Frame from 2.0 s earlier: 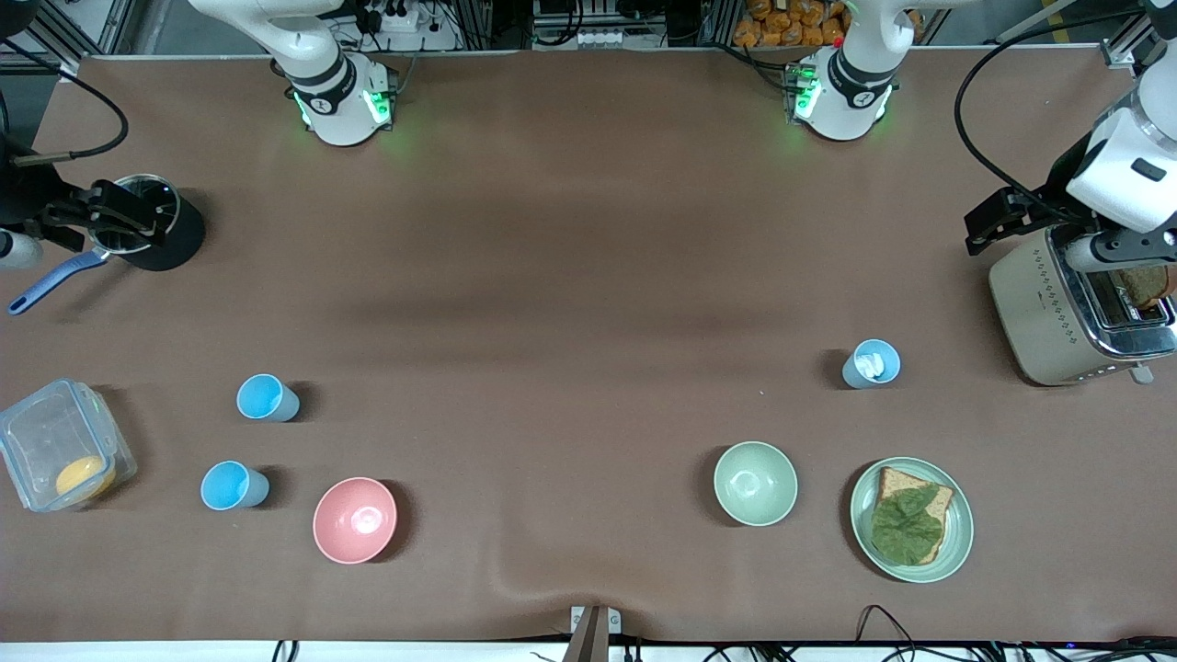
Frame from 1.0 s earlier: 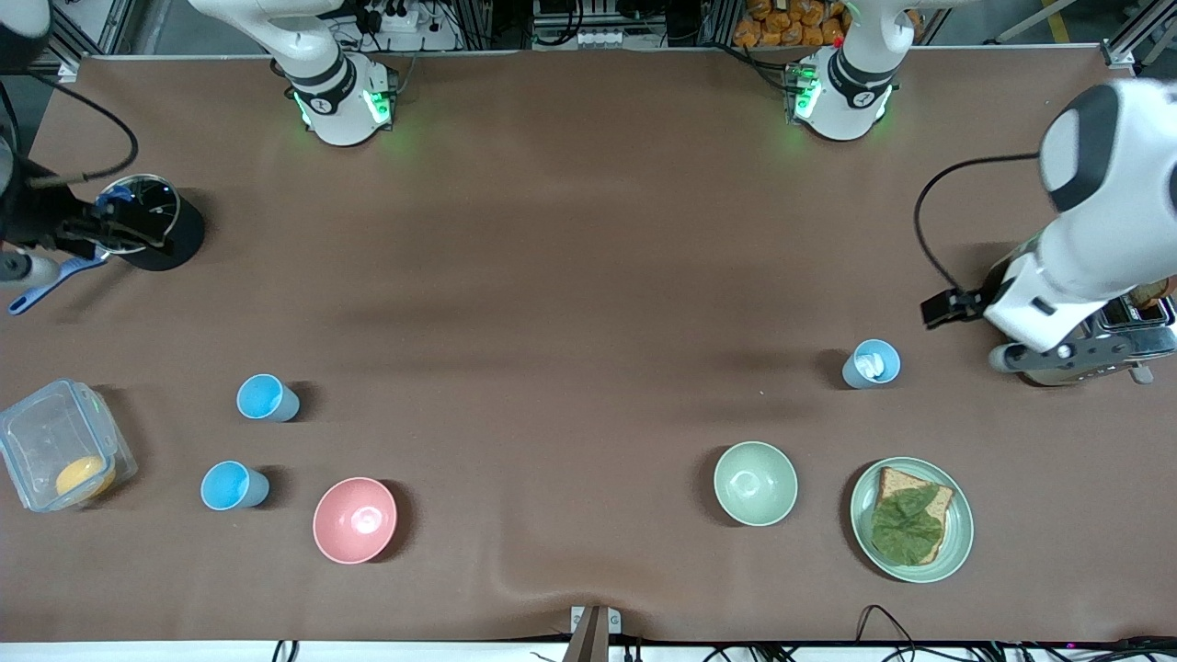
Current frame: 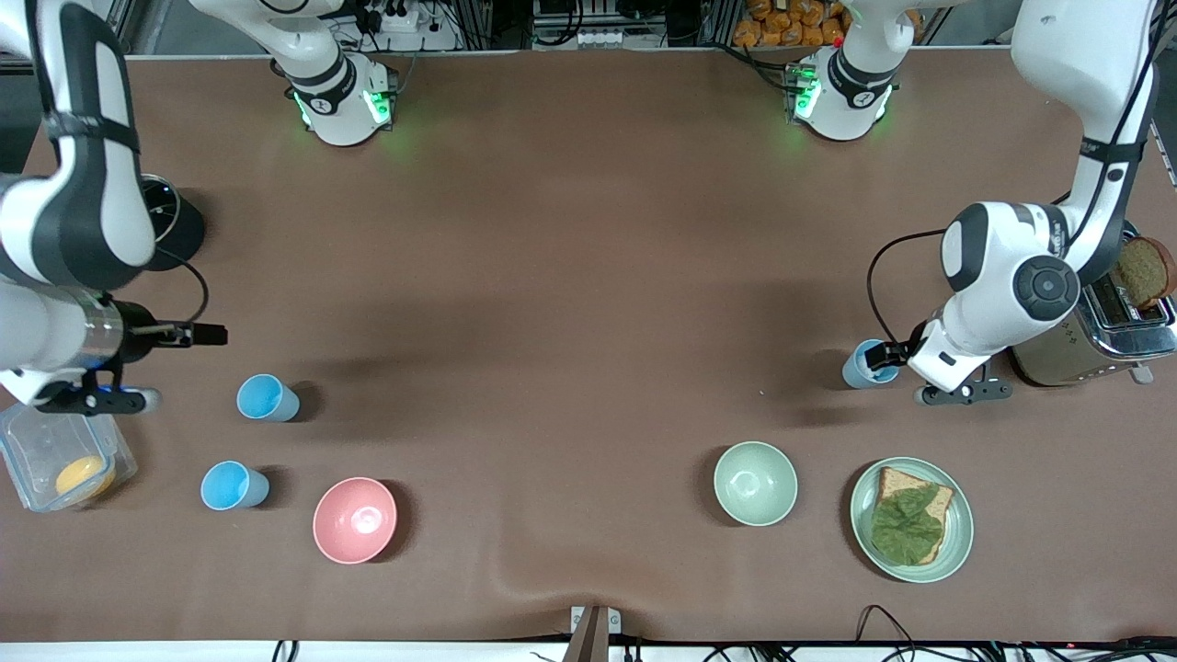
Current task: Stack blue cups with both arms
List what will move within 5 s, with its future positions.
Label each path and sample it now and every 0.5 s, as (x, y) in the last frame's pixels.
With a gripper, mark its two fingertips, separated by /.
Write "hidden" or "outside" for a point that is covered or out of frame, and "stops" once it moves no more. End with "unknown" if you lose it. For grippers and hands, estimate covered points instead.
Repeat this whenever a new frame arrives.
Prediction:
blue cup: (267, 397) (267, 397) (267, 397) (267, 397) (267, 397) (267, 399) (267, 401) (245, 375) (240, 338) (320, 330) (357, 330)
pale blue cup with white contents: (872, 364) (867, 365) (862, 366) (839, 360) (774, 341) (713, 324) (700, 326) (686, 326) (655, 314) (623, 312) (605, 312)
robot's left gripper: (874, 367)/(925, 362) (870, 370)/(916, 365) (878, 369)/(889, 368) (857, 363)/(859, 363) (791, 343)/(792, 342) (731, 325)/(732, 325) (717, 325)/(719, 325) (702, 325)/(704, 324) (670, 313)/(672, 313) (636, 308)/(638, 307) (615, 306)/(617, 306)
robot's right gripper: (163, 336)/(223, 337) (187, 379)/(244, 379) (192, 390)/(245, 392) (210, 398)/(260, 400) (236, 396)/(266, 399) (251, 399)/(252, 399) (251, 400)/(253, 400) (230, 372)/(232, 372) (225, 330)/(227, 331) (319, 316)/(322, 317) (332, 305)/(333, 307)

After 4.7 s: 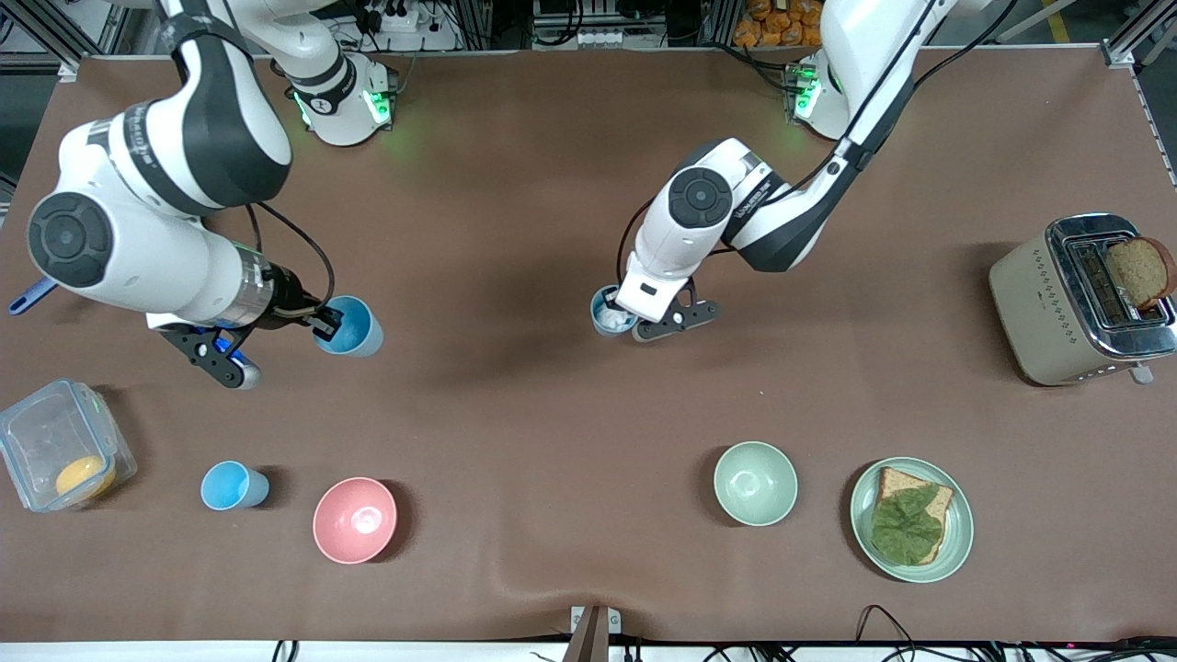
blue cup: (348, 327) (362, 331) (376, 335) (396, 337) (435, 327) (474, 318) (512, 310) (547, 307) (574, 305) stops
pale blue cup with white contents: (612, 311) (601, 313) (590, 315) stops
robot's left gripper: (630, 308)/(632, 308) (611, 307)/(613, 307) (604, 310)/(605, 310) (597, 311)/(599, 311) (588, 319)/(604, 313) (613, 344)/(659, 319) (754, 363)/(811, 341) (901, 335)/(967, 323) (943, 288)/(1016, 276) (973, 280)/(1048, 272) (956, 280)/(1031, 274)
robot's right gripper: (335, 315)/(337, 316) (336, 305)/(337, 307) (361, 309)/(363, 311) (389, 319)/(389, 321) (414, 321)/(415, 323) (439, 318)/(440, 320) (512, 294)/(513, 295) (554, 293)/(555, 294) (559, 288)/(561, 290) (565, 290)/(566, 291) (557, 286)/(574, 308)

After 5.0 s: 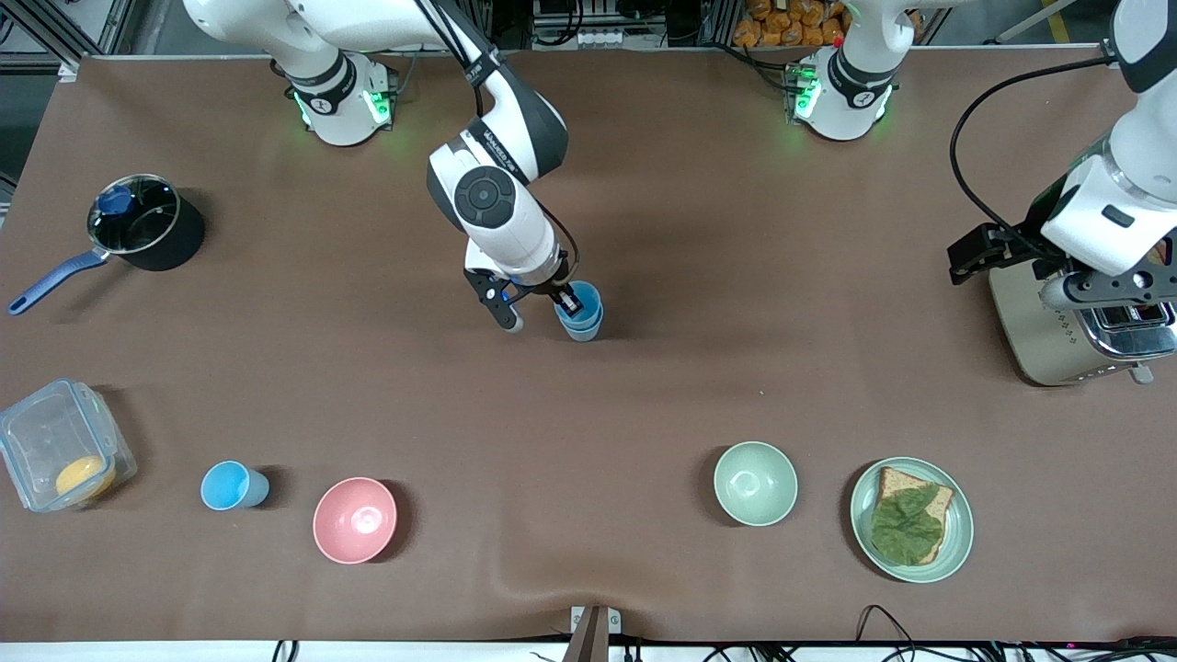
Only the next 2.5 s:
robot's right gripper: (557, 286)/(573, 307) (472, 270)/(514, 304) (325, 268)/(381, 286) (170, 268)/(232, 267) (96, 214)/(162, 208) (89, 216)/(156, 211)

